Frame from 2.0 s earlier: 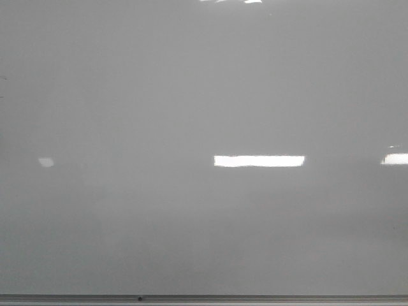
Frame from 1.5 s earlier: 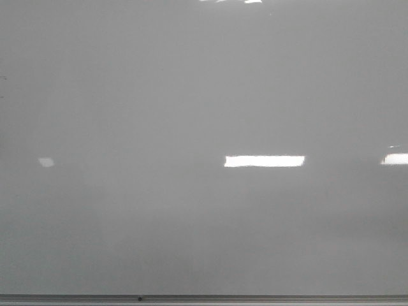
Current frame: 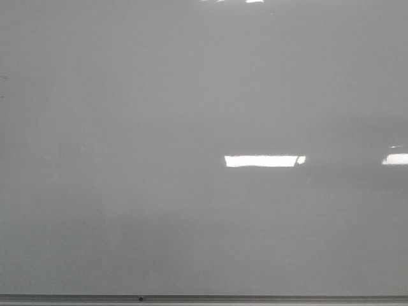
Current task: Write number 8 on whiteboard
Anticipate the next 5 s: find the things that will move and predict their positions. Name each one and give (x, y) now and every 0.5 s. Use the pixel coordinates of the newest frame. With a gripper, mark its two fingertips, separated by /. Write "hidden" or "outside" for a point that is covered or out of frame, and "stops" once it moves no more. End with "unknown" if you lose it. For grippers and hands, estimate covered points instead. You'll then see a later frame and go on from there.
black and white marker with taped red piece: hidden hidden hidden hidden hidden hidden hidden hidden hidden (115, 93) (139, 88)
robot's left gripper: outside outside outside outside outside outside outside (40, 165)/(38, 171) (118, 166)/(113, 175) (121, 165)/(116, 174) (126, 161)/(121, 169)
robot's right gripper: outside outside outside outside outside outside outside outside outside/(230, 10) (87, 51)/(130, 61) (104, 81)/(120, 83)

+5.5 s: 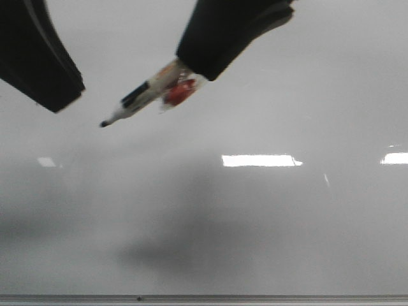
black and white marker with taped red piece: (163, 84) (202, 65) (187, 81) (187, 97) (199, 97) (204, 93) (170, 68) (136, 43) (65, 6) (57, 1) (49, 9)
robot's left gripper: (96, 112)/(97, 127) outside outside outside outside outside outside outside/(13, 13) (72, 26)/(63, 64) (73, 27)/(65, 60) (71, 36)/(69, 46)
robot's right gripper: (179, 69)/(190, 71) (225, 33)/(238, 35) (199, 81)/(211, 82) (243, 112)/(255, 112) (190, 138)/(202, 137) (234, 79)/(246, 80) (210, 56)/(222, 58) (148, 34)/(152, 24) outside outside outside

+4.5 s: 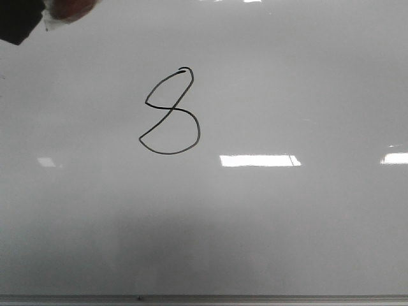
black and white marker with taped red piece: (57, 1) (49, 9) (40, 18) hidden hidden hidden (0, 112) (1, 119) (0, 102) hidden hidden
robot's left gripper: (73, 27)/(65, 60) (71, 36)/(69, 46) (59, 76)/(60, 83) outside outside outside outside outside/(10, 154) outside/(13, 137) outside outside

